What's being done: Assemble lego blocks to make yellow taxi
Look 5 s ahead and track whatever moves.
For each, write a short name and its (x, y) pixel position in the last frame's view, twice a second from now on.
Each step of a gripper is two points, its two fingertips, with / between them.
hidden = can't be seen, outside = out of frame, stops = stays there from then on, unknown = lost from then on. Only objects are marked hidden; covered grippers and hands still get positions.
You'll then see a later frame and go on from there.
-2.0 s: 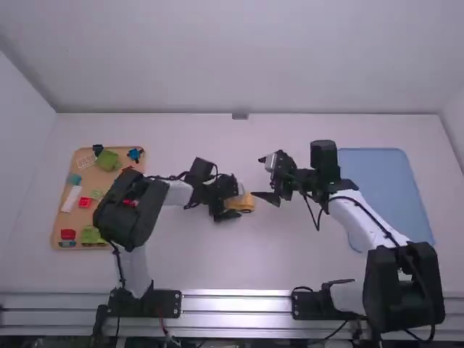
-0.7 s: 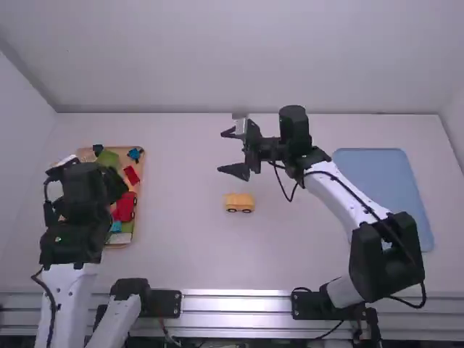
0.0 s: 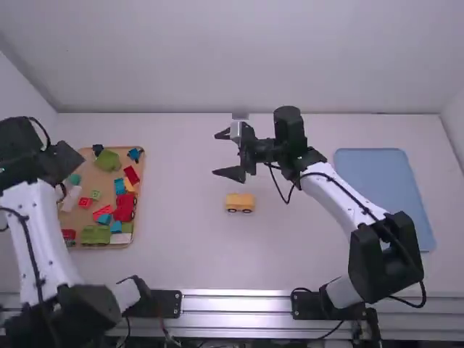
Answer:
yellow lego roof brick: (128, 185) (128, 185) (128, 185) hidden hidden hidden hidden hidden hidden hidden (212, 142)
robot's left gripper: (42, 184)/(70, 158) (98, 158)/(112, 149) (124, 168)/(132, 163) (121, 185)/(128, 181) (126, 187)/(131, 184) (125, 187)/(133, 183) (128, 191)/(136, 187) (130, 190)/(135, 187) (125, 180)/(130, 178) (180, 144)/(186, 146) (205, 144)/(210, 147)
robot's right gripper: (214, 171)/(216, 137) (214, 168)/(217, 135) (216, 167)/(221, 135) (218, 167)/(223, 135) (218, 167)/(224, 135) (218, 168)/(224, 136) (218, 167)/(225, 135) (218, 167)/(225, 135) (217, 162)/(226, 132) (219, 140)/(230, 118) (212, 145)/(219, 129)

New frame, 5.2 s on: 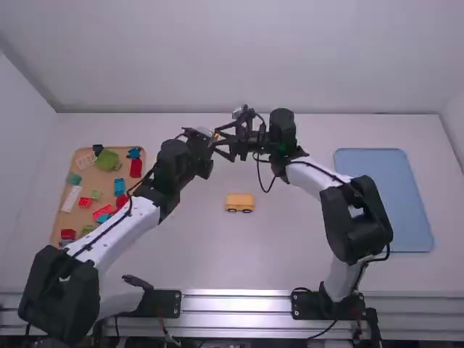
yellow lego roof brick: (212, 142) (212, 141) (212, 144) (220, 153) (224, 160) (222, 162) (222, 162) (201, 161) (205, 182) (212, 196) (209, 203)
robot's left gripper: (208, 143)/(213, 146) (211, 140)/(217, 142) (203, 137)/(230, 150) (207, 141)/(220, 163) (219, 155)/(224, 176) (220, 158)/(223, 173) (225, 161)/(226, 168) (201, 158)/(205, 160) (198, 182)/(203, 187) (209, 196)/(210, 203) (205, 194)/(205, 215)
robot's right gripper: (208, 145)/(214, 131) (211, 136)/(214, 131) (211, 139)/(213, 133) (234, 147)/(233, 140) (224, 160)/(222, 152) (224, 160)/(221, 152) (224, 162)/(221, 151) (238, 140)/(254, 130) (238, 161)/(262, 145) (253, 164)/(281, 147) (263, 173)/(293, 159)

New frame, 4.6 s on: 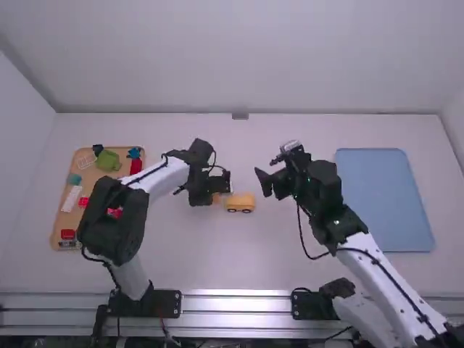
yellow lego roof brick: (213, 198) (208, 204) (207, 205) (207, 205) (207, 206) (208, 202) (216, 199) (227, 198) (232, 196) stops
robot's left gripper: (208, 196)/(209, 203) (206, 189)/(206, 215) (201, 186)/(203, 210) (204, 194)/(209, 212) (203, 202)/(207, 216) (204, 205)/(206, 212) (206, 185)/(209, 192) (223, 193)/(223, 202) (229, 195)/(229, 204) (231, 193)/(232, 201) (234, 195)/(234, 203)
robot's right gripper: (256, 169)/(286, 153) (263, 173)/(292, 159) (262, 171)/(291, 156) (258, 166)/(287, 151) (257, 166)/(286, 152) (255, 167)/(282, 151) (263, 182)/(287, 164) (247, 212)/(254, 184) (241, 212)/(244, 186) (239, 215)/(241, 193) (240, 211)/(240, 196)

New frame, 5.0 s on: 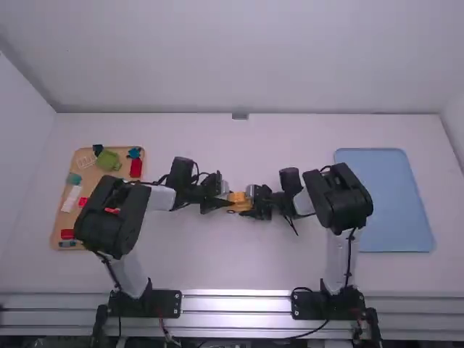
yellow lego car base with wheels: (239, 204) (239, 206) (239, 209) (240, 210) (241, 211) (241, 211) (244, 205) (247, 200) (250, 195) hidden hidden
yellow lego roof brick: (236, 197) (236, 201) (238, 204) (238, 204) (239, 206) (239, 207) (243, 200) (247, 194) (250, 189) hidden hidden
robot's left gripper: (234, 195)/(234, 203) (232, 198)/(233, 206) (235, 202)/(235, 210) (234, 203)/(235, 210) (237, 204)/(237, 212) (237, 203)/(238, 211) (237, 201)/(238, 210) (225, 187)/(228, 212) (169, 177)/(192, 178) (147, 188)/(172, 177) (152, 184)/(176, 173)
robot's right gripper: (240, 211)/(240, 196) (240, 215)/(240, 200) (240, 216)/(240, 201) (240, 217)/(240, 202) (240, 218)/(240, 203) (241, 218)/(240, 202) (241, 217)/(241, 202) (240, 216)/(240, 201) (259, 195)/(264, 182) (340, 173)/(357, 167) (359, 181)/(388, 185)

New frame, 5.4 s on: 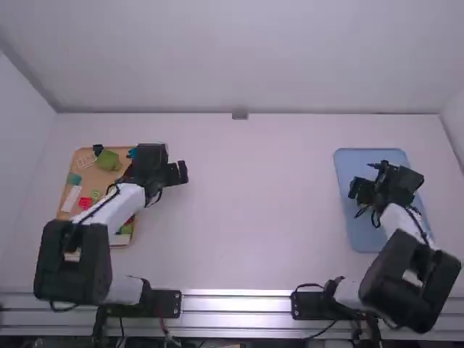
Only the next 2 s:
robot's left gripper: (159, 172)/(186, 168) (150, 156)/(182, 156) (130, 160)/(155, 161) (141, 188)/(154, 189) (149, 200)/(152, 201)
robot's right gripper: (352, 181)/(383, 188) (320, 161)/(355, 156) (325, 170)/(352, 169) (325, 196)/(338, 196) (331, 198)/(335, 199)

